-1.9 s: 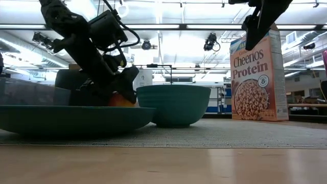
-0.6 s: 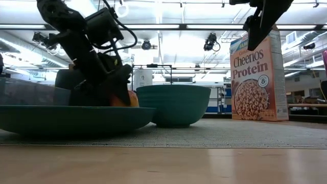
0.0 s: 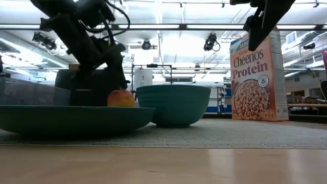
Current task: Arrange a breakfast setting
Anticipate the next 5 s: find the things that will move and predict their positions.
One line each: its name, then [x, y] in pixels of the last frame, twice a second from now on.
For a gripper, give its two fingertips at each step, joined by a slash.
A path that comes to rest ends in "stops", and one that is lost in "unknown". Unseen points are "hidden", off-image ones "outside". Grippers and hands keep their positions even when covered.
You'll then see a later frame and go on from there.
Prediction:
robot's left gripper: [109, 95]/[127, 87] [109, 50]/[122, 35] [89, 44]/[94, 37] [79, 52]/[77, 52] [88, 55]/[84, 54] [86, 65]/[83, 64] [84, 64]/[83, 64] [79, 70]/[77, 69] [80, 68]/[78, 68] [78, 65]/[77, 65] [81, 66]/[80, 65]
robot's right gripper: [266, 32]/[252, 51] [264, 31]/[250, 51] [261, 30]/[248, 49] outside/[273, 34] outside/[255, 28] outside/[254, 20] outside/[252, 20] outside/[252, 20] outside/[250, 21] outside/[251, 21] outside/[252, 20]

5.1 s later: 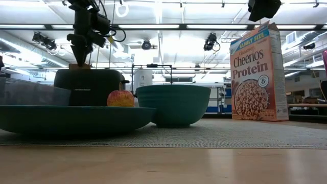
slice of toast: [79, 76] [79, 76] [79, 76] [79, 76] [83, 47] [87, 18] [85, 1] [75, 43] [79, 83] [83, 96] hidden
robot's left gripper: [82, 66]/[81, 65] [85, 66]/[84, 66] [83, 69]/[82, 68] [82, 69]/[81, 69] [84, 59]/[84, 59] [92, 18]/[91, 17] outside [71, 24]/[70, 22] [82, 81]/[81, 78] [72, 64]/[68, 44] [93, 17]/outside
robot's right gripper: outside/[252, 20] outside/[252, 20] outside/[253, 20] outside/[254, 20] outside/[248, 11] outside/[246, 13] outside/[244, 6] outside outside/[244, 12] outside/[270, 2] outside

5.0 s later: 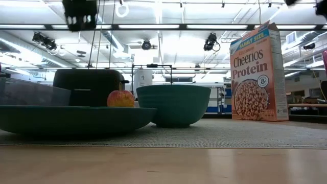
pink translucent cup: [325, 64] [325, 64] [325, 69] [311, 77] [278, 81] [244, 85] [222, 89] stops
robot's left gripper: [93, 17]/outside outside outside outside outside outside outside outside outside outside outside
robot's right gripper: outside outside outside outside [254, 52]/[254, 52] [236, 71]/[236, 71] [231, 73]/[230, 73] [230, 72]/[228, 73] [236, 70]/[228, 72] [230, 42]/[219, 47] [215, 9]/[208, 19]

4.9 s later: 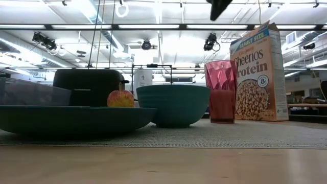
robot's right gripper: [221, 12]/[213, 22] [199, 0]/[194, 10] outside/[198, 5] outside/[202, 8] [211, 2]/[204, 10] [211, 2]/[205, 11] [211, 3]/[205, 12] [215, 0]/[207, 10] [222, 2]/[212, 11] stops

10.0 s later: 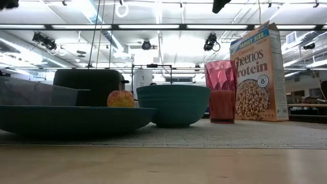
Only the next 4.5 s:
robot's right gripper: [226, 3]/[215, 13] [222, 2]/[213, 12] [222, 2]/[213, 12] [223, 2]/[213, 13] outside/[210, 10] outside outside outside outside outside

